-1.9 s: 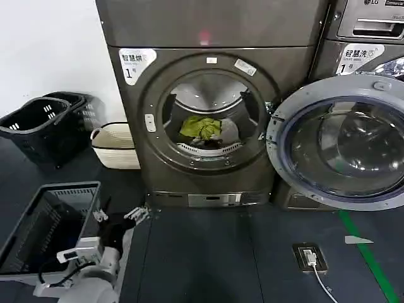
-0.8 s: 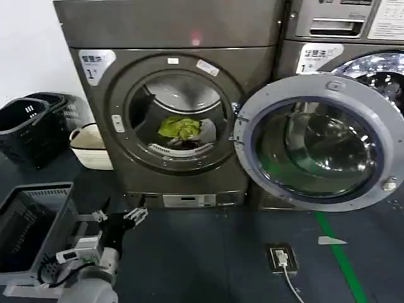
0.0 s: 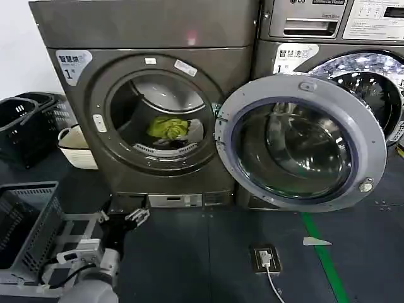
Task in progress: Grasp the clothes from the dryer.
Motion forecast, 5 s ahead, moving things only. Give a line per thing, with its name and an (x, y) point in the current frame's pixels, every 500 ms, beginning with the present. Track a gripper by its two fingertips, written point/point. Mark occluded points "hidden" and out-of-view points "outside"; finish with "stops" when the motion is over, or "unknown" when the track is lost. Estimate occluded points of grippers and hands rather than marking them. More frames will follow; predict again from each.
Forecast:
light grey garment: (193, 131) (194, 133) (192, 138) (193, 145) (194, 151) (193, 158) stops
robot gripper: (112, 195)/(146, 194) (114, 194)/(147, 193) (113, 193)/(146, 191) (114, 193)/(146, 192) (114, 193)/(146, 191) (116, 190)/(149, 190) (123, 176)/(157, 177) (136, 151)/(167, 150) (149, 129)/(177, 128) (165, 126)/(190, 132) (177, 142)/(193, 155)

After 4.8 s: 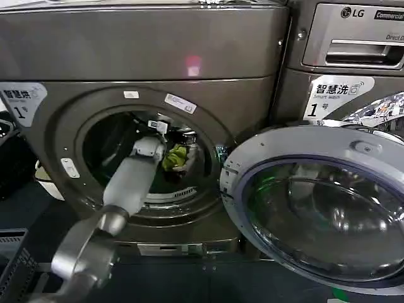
light grey garment: (191, 161) (191, 161) (191, 161) (191, 161) (192, 162) (192, 163) (191, 163) (192, 163) (191, 157) (186, 146) (178, 142)
robot gripper: (175, 131)/(194, 142) (181, 157)/(192, 174) (175, 167)/(178, 186) (175, 169)/(176, 186) (177, 170)/(178, 184) (178, 171)/(179, 182) (178, 172)/(180, 179) (186, 165)/(188, 170) (191, 143)/(194, 147) (177, 125)/(182, 127) (165, 121)/(170, 123)

